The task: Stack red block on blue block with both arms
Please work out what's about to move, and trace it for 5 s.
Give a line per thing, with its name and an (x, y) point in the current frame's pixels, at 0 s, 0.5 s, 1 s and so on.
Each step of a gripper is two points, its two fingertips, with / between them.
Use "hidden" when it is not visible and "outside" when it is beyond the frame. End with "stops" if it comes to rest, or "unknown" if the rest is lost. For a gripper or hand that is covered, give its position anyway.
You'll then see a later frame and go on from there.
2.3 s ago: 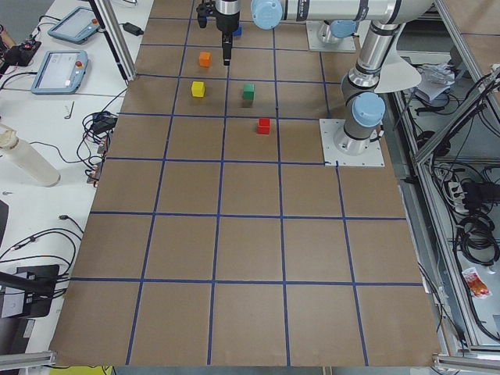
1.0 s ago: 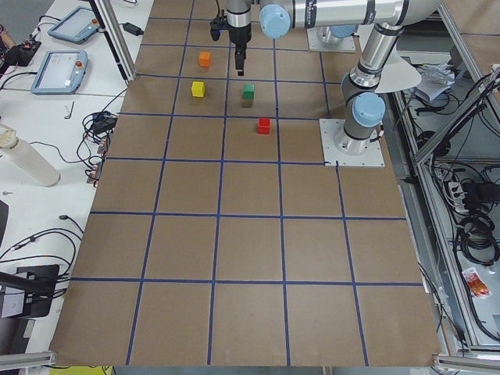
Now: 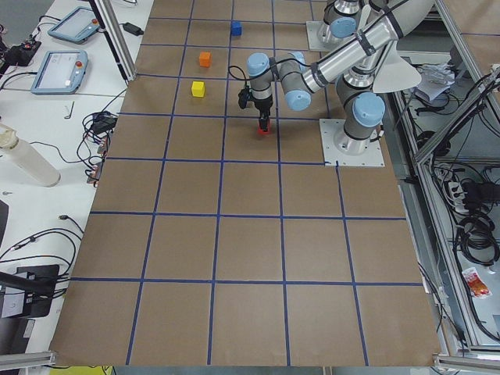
red block: (264, 126) (262, 124) (256, 115) (245, 90) (235, 71) (231, 73) (226, 75) stops
right gripper: (264, 130)/(264, 122) (261, 129)/(261, 121) (255, 118)/(255, 112) (244, 94)/(244, 88) (233, 74)/(234, 68) (228, 76)/(229, 70) (222, 79)/(223, 72) (219, 74)/(220, 67) (218, 66)/(218, 59) (222, 66)/(223, 58) (227, 65)/(227, 57)

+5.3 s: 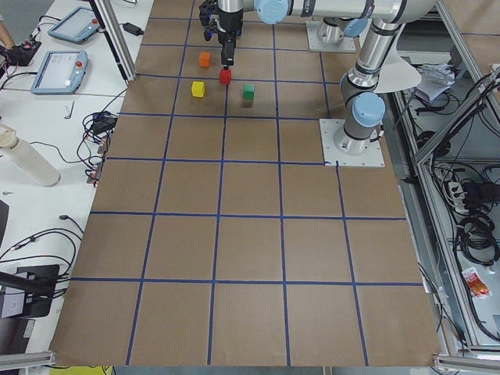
red block: (225, 76) (225, 76) (225, 75) (223, 60) (221, 48) hidden hidden hidden hidden hidden hidden
left gripper: (225, 70)/(226, 63) (225, 74)/(225, 68) (225, 78)/(225, 72) (223, 63)/(223, 57) (222, 47)/(223, 41) (230, 23)/(231, 19) (233, 19)/(234, 14) stops

